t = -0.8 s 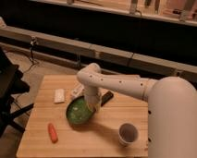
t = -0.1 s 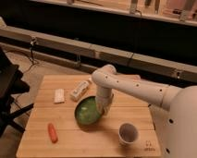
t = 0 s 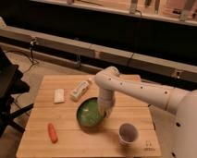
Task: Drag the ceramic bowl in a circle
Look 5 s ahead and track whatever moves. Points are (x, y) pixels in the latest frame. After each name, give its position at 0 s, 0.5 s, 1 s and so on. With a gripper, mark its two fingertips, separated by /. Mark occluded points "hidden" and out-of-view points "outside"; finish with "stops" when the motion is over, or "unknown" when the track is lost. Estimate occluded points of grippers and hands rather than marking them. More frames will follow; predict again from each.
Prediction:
green pan with black handle: (92, 112) (93, 120) (90, 116) (89, 116) (89, 116) (87, 115) (86, 115) (85, 115) (84, 115) (83, 115) (82, 114)
robot's right gripper: (107, 118)/(105, 117) (109, 128)/(107, 127) (106, 123)/(104, 122) (105, 122)/(103, 122) (104, 122)/(102, 121) (103, 120)/(101, 120) (100, 121)/(99, 120) (99, 121)/(97, 120) (98, 121)/(96, 120) (97, 120)/(95, 120) (96, 120)/(95, 119)

